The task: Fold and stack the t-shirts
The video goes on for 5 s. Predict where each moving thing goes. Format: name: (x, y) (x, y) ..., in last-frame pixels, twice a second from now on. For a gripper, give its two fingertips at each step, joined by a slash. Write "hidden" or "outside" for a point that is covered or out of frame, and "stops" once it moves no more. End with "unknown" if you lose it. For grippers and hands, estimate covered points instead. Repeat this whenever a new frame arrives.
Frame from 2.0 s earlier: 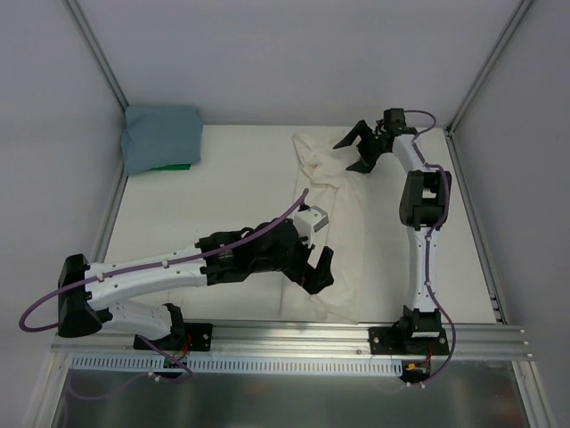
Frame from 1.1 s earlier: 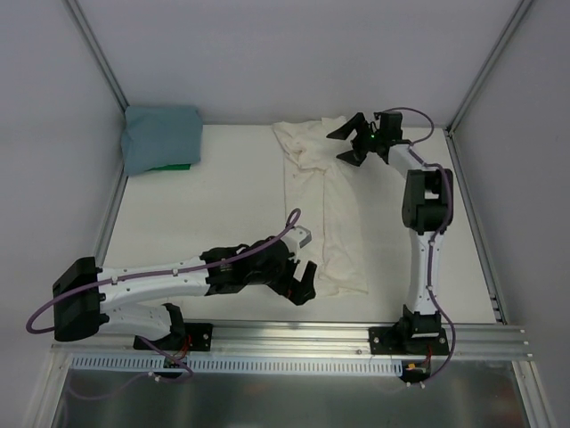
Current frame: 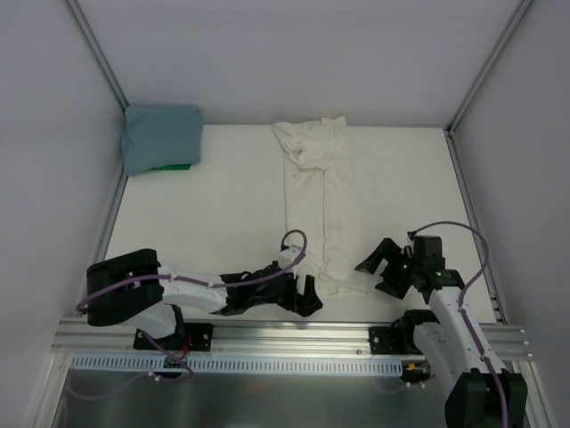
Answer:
white t-shirt: (322, 206) (322, 206) (322, 206) (322, 206) (322, 206) (321, 207) (321, 209) (323, 215) (325, 222) (325, 218) (324, 205)
robot's left gripper: (299, 292)/(322, 304) (302, 293)/(325, 305) (301, 293)/(324, 304) (291, 285)/(317, 294) (295, 281)/(322, 289) (296, 281)/(322, 289) (305, 289)/(305, 289) (299, 295)/(300, 295) (297, 304)/(298, 304) (302, 288)/(302, 289) (295, 257)/(296, 257)
robot's right gripper: (356, 268)/(376, 285) (360, 290)/(364, 293) (352, 278)/(369, 295) (356, 278)/(376, 295) (353, 267)/(370, 283) (350, 275)/(352, 278) (353, 280)/(354, 281) (354, 292)/(354, 293) (353, 299)/(353, 300) (354, 288)/(355, 289) (351, 263)/(352, 264)

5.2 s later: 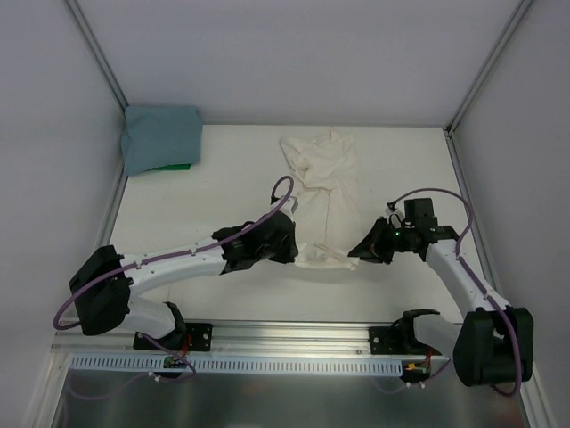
white t-shirt: (324, 201) (324, 200) (323, 200) (323, 200) (323, 200) (323, 200) (323, 200) (324, 205) (321, 228) (320, 235) (317, 218)
robot's left gripper: (296, 251)/(297, 251) (299, 223)/(300, 224) (277, 202)/(305, 203) (271, 249)/(296, 251) (279, 252)/(302, 252) (288, 252)/(309, 251) (295, 249)/(313, 248) (299, 254)/(300, 254) (301, 287)/(301, 287) (296, 294)/(296, 294) (297, 246)/(298, 246)
robot's right gripper: (349, 254)/(350, 255) (348, 227)/(349, 229) (341, 195)/(356, 213) (347, 231)/(366, 248) (349, 243)/(368, 261) (350, 251)/(369, 269) (351, 251)/(353, 253) (351, 260)/(351, 260) (352, 286)/(352, 286) (355, 302)/(355, 302) (354, 255)/(355, 255)

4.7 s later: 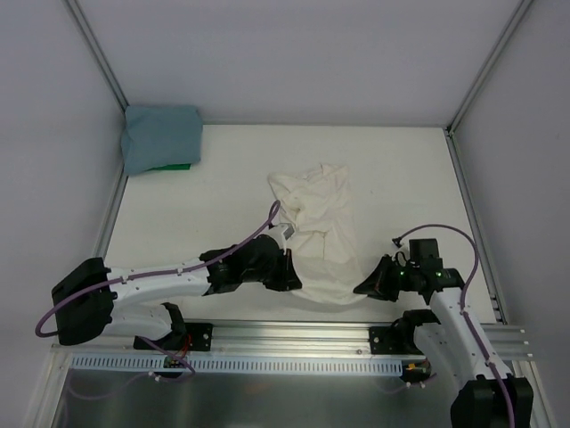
white t-shirt: (320, 235) (315, 211) (314, 203) (313, 201) (313, 199) (313, 198) (313, 196) (313, 196) (313, 200) (316, 214) (315, 222)
robot's left gripper: (300, 283)/(301, 283) (295, 232)/(296, 232) (295, 186)/(295, 185) (267, 176)/(286, 164) (279, 155)/(295, 143) (294, 177)/(307, 161) (297, 181)/(310, 166) (296, 173)/(309, 156) (291, 179)/(307, 163) (293, 213)/(312, 200) (293, 217)/(312, 205)
robot's right gripper: (355, 291)/(355, 291) (353, 236)/(353, 236) (347, 186)/(347, 186) (330, 154)/(341, 175) (329, 145)/(342, 164) (327, 178)/(340, 198) (333, 178)/(346, 197) (337, 187)/(351, 207) (339, 191)/(353, 210) (340, 198)/(354, 217) (341, 199)/(356, 217)

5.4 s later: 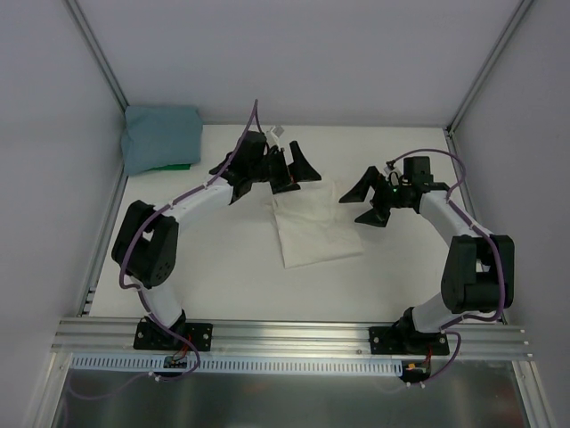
white t-shirt: (314, 223) (314, 223) (314, 221) (314, 218) (314, 218) (314, 218) (314, 221) (314, 222) (314, 220) (314, 217) (311, 210)
robot's left gripper: (301, 187)/(321, 178) (305, 191)/(324, 181) (303, 206)/(323, 195) (298, 203)/(318, 196) (297, 168)/(317, 168) (309, 188)/(327, 184) (310, 198)/(327, 193) (307, 169)/(324, 168) (288, 205)/(307, 202) (286, 206)/(304, 202) (286, 197)/(304, 192)
robot's right gripper: (341, 201)/(356, 219) (341, 201)/(356, 219) (341, 203)/(356, 221) (343, 210)/(359, 228) (344, 213)/(360, 231) (344, 214)/(360, 231) (344, 214)/(360, 231) (344, 218)/(360, 236) (345, 217)/(361, 235) (345, 219)/(361, 236) (345, 222)/(362, 239)

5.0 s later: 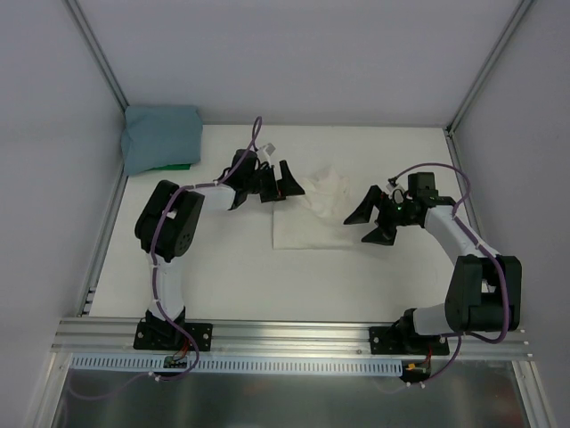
white t-shirt: (311, 210) (311, 210) (311, 210) (313, 210) (324, 208) (326, 207) stops
robot's left gripper: (286, 197)/(304, 192) (279, 182)/(298, 180) (241, 218)/(270, 219) (236, 226)/(265, 228) (233, 229)/(263, 231) (234, 236)/(262, 237) (234, 234)/(263, 236) (234, 235)/(263, 237) (234, 238)/(262, 239) stops
robot's right gripper: (345, 222)/(362, 239) (305, 221)/(333, 220) (290, 239)/(318, 230) (285, 235)/(312, 231) (305, 228)/(332, 229) (286, 249)/(314, 244) (295, 239)/(323, 233) (296, 242)/(323, 234) (305, 239)/(319, 235) (300, 241)/(319, 235) (310, 239)/(310, 239)

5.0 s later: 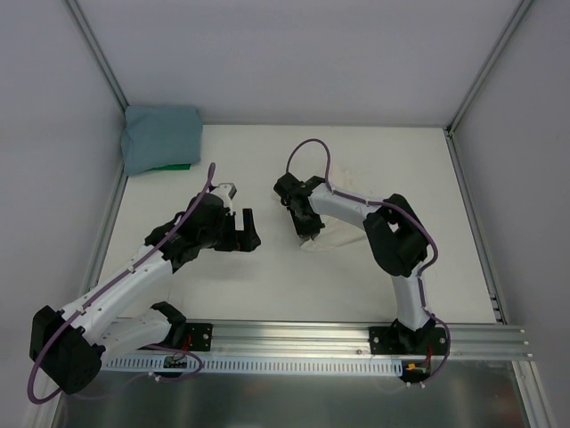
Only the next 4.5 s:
white t-shirt: (328, 210) (328, 211) (324, 217) (325, 218) (326, 219) (325, 223) (321, 226) (299, 213) (279, 202) (253, 177)
robot's left gripper: (231, 239)/(259, 241) (243, 247)/(270, 247) (274, 237)/(292, 231) (279, 230)/(292, 218) (286, 221)/(298, 208) (296, 214)/(298, 212) (296, 214)/(297, 213) (284, 185)/(285, 185) (263, 186)/(264, 186) (241, 155)/(243, 155)
robot's right gripper: (310, 239)/(310, 239) (310, 241)/(310, 241) (307, 239)/(307, 239) (306, 239)/(306, 239) (305, 241)/(305, 241) (303, 243)/(303, 243) (291, 249)/(320, 243) (310, 240)/(341, 236) (341, 232)/(371, 234) (346, 238)/(376, 241)

